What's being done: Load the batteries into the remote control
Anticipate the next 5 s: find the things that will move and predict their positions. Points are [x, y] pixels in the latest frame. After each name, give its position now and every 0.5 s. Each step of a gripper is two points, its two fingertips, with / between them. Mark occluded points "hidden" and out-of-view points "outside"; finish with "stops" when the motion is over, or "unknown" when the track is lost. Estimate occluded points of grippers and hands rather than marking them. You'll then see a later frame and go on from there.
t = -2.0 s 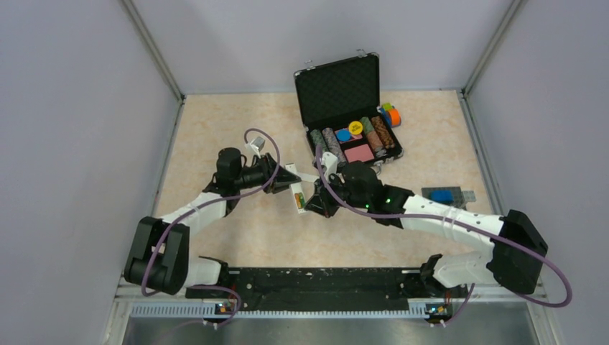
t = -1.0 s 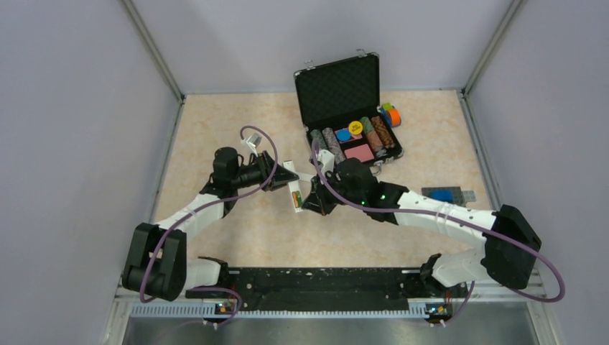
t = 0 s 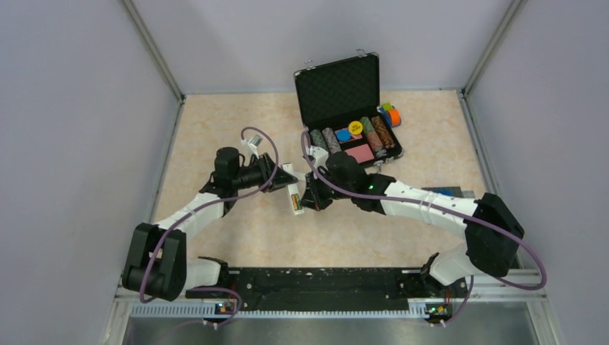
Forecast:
white remote control with batteries: [293, 189] [289, 190] [272, 188] [261, 192] [260, 194] [260, 195] [263, 198] [276, 208] [279, 216] [271, 212] [271, 210]
robot's left gripper: [296, 182]/[298, 179] [289, 183]/[292, 181] [269, 183]/[273, 181] [254, 186]/[259, 184] [254, 187]/[258, 185] [254, 186]/[259, 184] [256, 189]/[261, 187] [273, 201]/[276, 199] [276, 209]/[279, 207] [260, 207]/[267, 201] [249, 218]/[257, 209]
robot's right gripper: [301, 202]/[301, 202] [304, 184]/[314, 177] [303, 174]/[315, 166] [303, 183]/[312, 172] [304, 183]/[311, 174] [306, 183]/[310, 178] [311, 191]/[316, 186] [314, 200]/[322, 193] [313, 196]/[322, 189] [308, 197]/[317, 191] [288, 202]/[297, 195]

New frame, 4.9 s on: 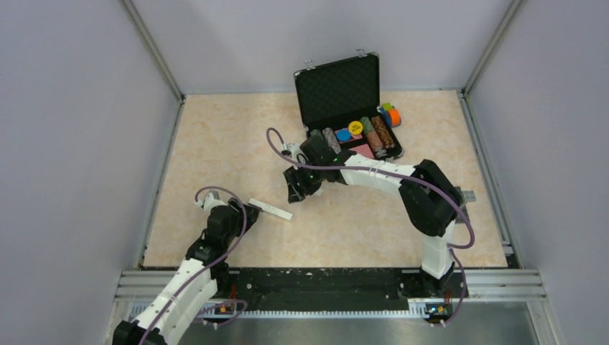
white remote control with batteries: [271, 210] [270, 210] [271, 208] hidden [292, 193] [292, 194] [292, 195] [292, 195] [292, 197] stops
robot's left gripper: [249, 218]/[258, 209] [232, 212]/[241, 202] [188, 197]/[197, 185] [184, 201]/[194, 188] [186, 194]/[197, 182] [187, 189]/[200, 177] [197, 181]/[210, 170] [211, 179]/[224, 169] [222, 185]/[234, 175] stops
robot's right gripper: [289, 202]/[297, 195] [279, 216]/[286, 207] [282, 220]/[287, 212] [286, 213]/[288, 209] [306, 197]/[307, 192] [304, 205]/[306, 195] [298, 221]/[304, 206] [299, 187]/[305, 182] [300, 192]/[302, 191] [298, 201]/[300, 199] [304, 192]/[314, 181]

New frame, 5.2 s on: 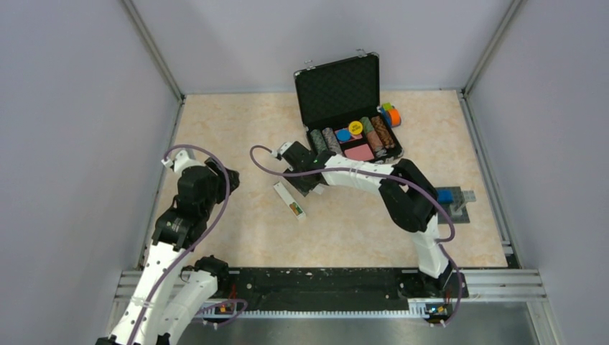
white battery cover: [304, 182] [303, 182] [306, 187] [322, 200] [327, 205] [327, 205] [327, 206] [326, 205] [325, 203] [318, 197] [312, 195]
robot's left gripper: [224, 183]/[236, 173] [223, 183]/[235, 173] [224, 180]/[236, 170] [234, 178]/[246, 169] [258, 186]/[267, 178] [257, 185]/[267, 177] [254, 184]/[264, 176] [256, 184]/[265, 176] [269, 190]/[277, 181] [277, 187]/[285, 178] [291, 188]/[300, 180]
robot's right gripper: [304, 188]/[314, 178] [308, 190]/[314, 182] [310, 192]/[314, 188] [331, 209]/[335, 205] [336, 218]/[345, 210] [335, 223]/[343, 215] [337, 222]/[345, 214] [339, 220]/[344, 215] [337, 217]/[342, 213] [332, 213]/[337, 210] [324, 212]/[328, 209]

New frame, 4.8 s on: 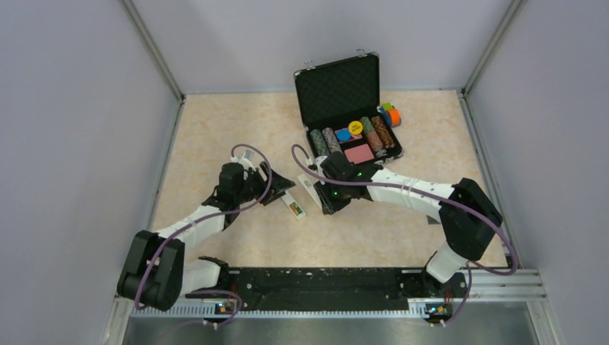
white battery cover: [312, 193] [313, 197] [312, 197] [306, 173] [302, 152] [301, 149] [303, 149] [313, 169] [302, 208] [314, 215] [320, 209]
robot's left gripper: [285, 192]/[294, 183] [298, 188]/[306, 180] [306, 182]/[306, 182] [297, 157]/[297, 157] [291, 136]/[291, 136] [289, 132]/[289, 132] [289, 134]/[289, 134] [252, 170]/[263, 158] [261, 174]/[264, 172] [275, 185]/[277, 183] [273, 200]/[276, 198]
robot's right gripper: [325, 211]/[330, 208] [322, 213]/[327, 210] [320, 213]/[325, 209] [311, 188]/[331, 184] [310, 150]/[318, 155] [308, 149]/[310, 153] [307, 153]/[307, 153] [319, 170]/[320, 170] [301, 215]/[302, 215] [318, 220]/[318, 220] [326, 211]/[326, 211]

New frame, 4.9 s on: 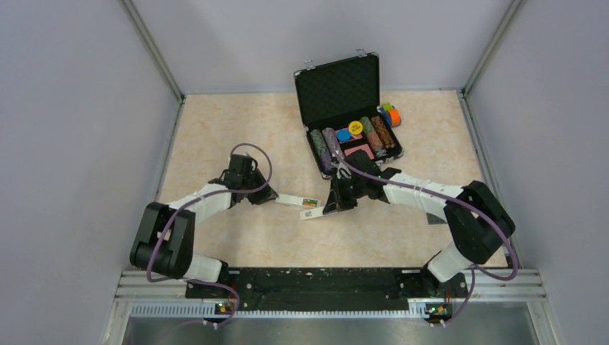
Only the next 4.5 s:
white battery cover: [322, 211] [308, 200] [301, 203] stops
robot's left gripper: [274, 197]/[277, 195] [266, 192]/[272, 188] [264, 201]/[270, 197] [264, 204]/[271, 199] [267, 203]/[274, 199] stops
robot's right gripper: [325, 212]/[325, 212] [313, 201]/[313, 201] [304, 203]/[305, 203] [301, 194]/[301, 194] [304, 199]/[304, 199] [303, 198]/[304, 198] [304, 196]/[304, 196] [306, 197]/[306, 197] stops

